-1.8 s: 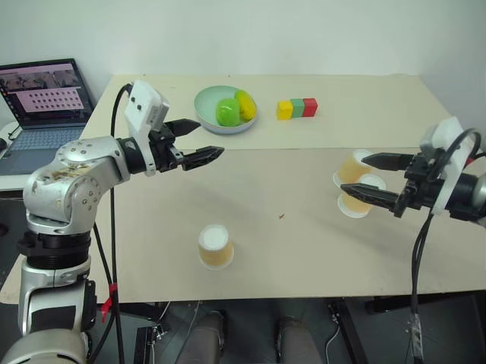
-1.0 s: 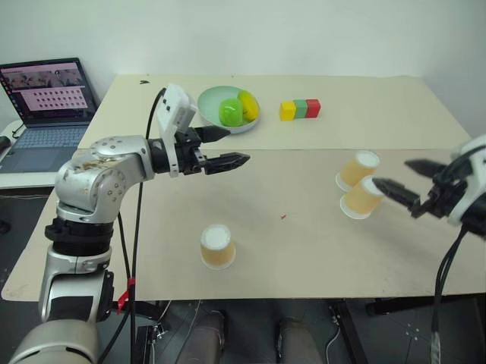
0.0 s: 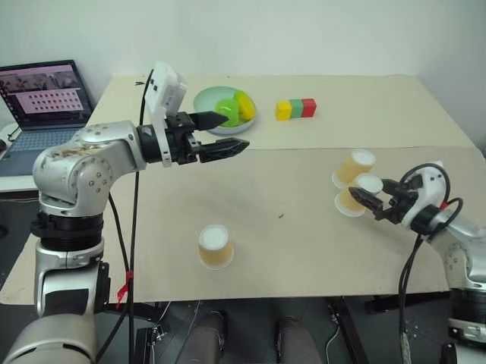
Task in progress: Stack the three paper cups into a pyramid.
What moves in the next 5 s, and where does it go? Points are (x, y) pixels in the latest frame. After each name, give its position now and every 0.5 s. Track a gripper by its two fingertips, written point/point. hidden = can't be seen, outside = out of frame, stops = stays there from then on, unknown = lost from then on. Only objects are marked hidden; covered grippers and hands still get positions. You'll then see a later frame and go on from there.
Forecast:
tan paper cup: (358, 195) (319, 189) (280, 183) (257, 184) (250, 184) (244, 184) stops
tan paper cup: (354, 169) (354, 169) (354, 169) hidden hidden (344, 165) (340, 163) (339, 162) (336, 160) (332, 158) (301, 165)
left gripper: (229, 119)/(250, 143) (227, 130)/(245, 157) (224, 142)/(239, 171) (223, 144)/(238, 173) (222, 145)/(238, 174) (229, 149)/(245, 176) (229, 154)/(244, 183) (225, 153)/(240, 182) (221, 155)/(237, 185) (218, 159)/(234, 188) (217, 161)/(234, 189)
right gripper: (374, 180)/(349, 188) (332, 170)/(309, 183) (289, 160)/(269, 178) (276, 153)/(259, 169) (290, 142)/(276, 151) (372, 192)/(346, 199) (354, 175)/(330, 183) (360, 160)/(336, 170) (353, 150)/(329, 160) (345, 144)/(325, 153) (313, 146)/(296, 160)

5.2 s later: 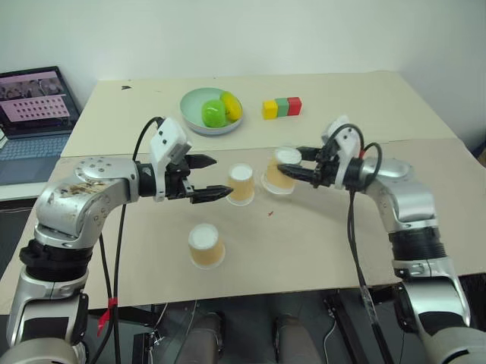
tan paper cup: (282, 171) (273, 185) (268, 190) (273, 190) stops
tan paper cup: (207, 247) (207, 247) (207, 247) (207, 247) (207, 247) (207, 247) (207, 246) (210, 239) (213, 232) (214, 160) (253, 137)
left gripper: (217, 162)/(234, 190) (218, 160)/(234, 188) (217, 159)/(234, 188) (216, 159)/(233, 188) (198, 181)/(209, 213) (193, 211)/(200, 249) (195, 218)/(204, 255) (200, 215)/(210, 246) (206, 211)/(216, 238) (200, 136)/(219, 161) (240, 111)/(257, 136)
right gripper: (293, 149)/(276, 166) (283, 164)/(267, 182) (281, 159)/(265, 180) (318, 118)/(298, 142) (328, 178)/(316, 203) (306, 185)/(299, 211) (299, 188)/(294, 216) (303, 187)/(297, 214) (307, 185)/(301, 212) (310, 187)/(302, 212) (309, 195)/(297, 221)

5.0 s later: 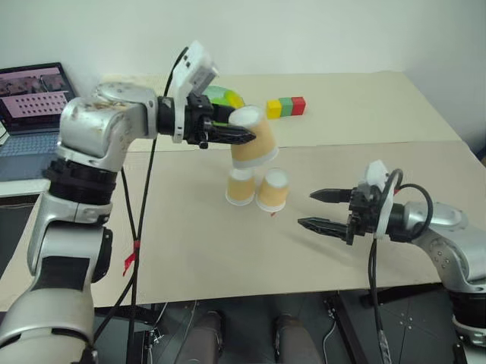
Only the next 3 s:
tan paper cup: (253, 137) (267, 140) (261, 151) (264, 153) stops
left gripper: (240, 111)/(257, 136) (262, 114)/(270, 143) (260, 127)/(265, 154) (260, 126)/(265, 155) (258, 123)/(261, 154) (239, 117)/(244, 150) (200, 143)/(215, 171)
right gripper: (309, 195)/(297, 221) (312, 194)/(297, 218) (310, 194)/(294, 218) (310, 193)/(294, 216) (310, 192)/(294, 215) (316, 187)/(300, 210) (349, 176)/(328, 196)

